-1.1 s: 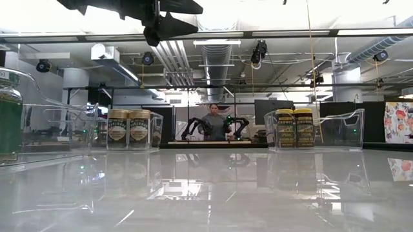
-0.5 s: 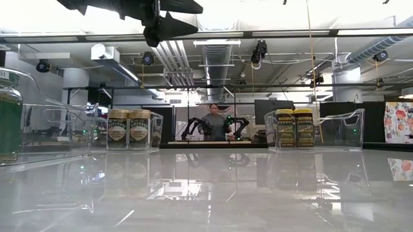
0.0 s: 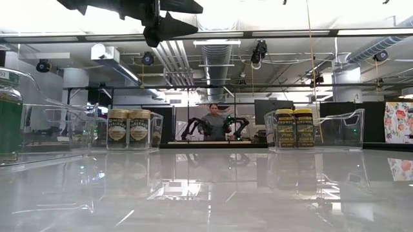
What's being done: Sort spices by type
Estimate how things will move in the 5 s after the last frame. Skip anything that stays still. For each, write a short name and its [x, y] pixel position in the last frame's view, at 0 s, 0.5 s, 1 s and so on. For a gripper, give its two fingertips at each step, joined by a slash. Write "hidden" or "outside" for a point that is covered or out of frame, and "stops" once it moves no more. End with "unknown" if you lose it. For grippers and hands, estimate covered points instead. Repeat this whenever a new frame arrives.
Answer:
robot's left gripper: [197, 28]/[202, 11] [197, 28]/[202, 11] [197, 28]/[202, 10] [197, 28]/[202, 10] [197, 28]/[202, 9] [199, 23]/[201, 3] [198, 25]/[201, 5] [191, 49]/[193, 36] [184, 43]/[184, 31] [144, 39]/[142, 26] [115, 46]/[107, 31]
robot's right gripper: outside outside outside outside outside outside outside outside [303, 21]/[303, 22] [312, 7]/[311, 7] [327, 24]/[327, 24]

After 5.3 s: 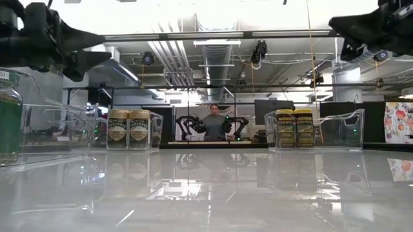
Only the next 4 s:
robot's left gripper: [110, 53]/[104, 39] [110, 67]/[108, 58] [112, 70]/[109, 63] [112, 73]/[110, 67] stops
robot's right gripper: [327, 28]/[327, 28] [327, 65]/[327, 65] stops

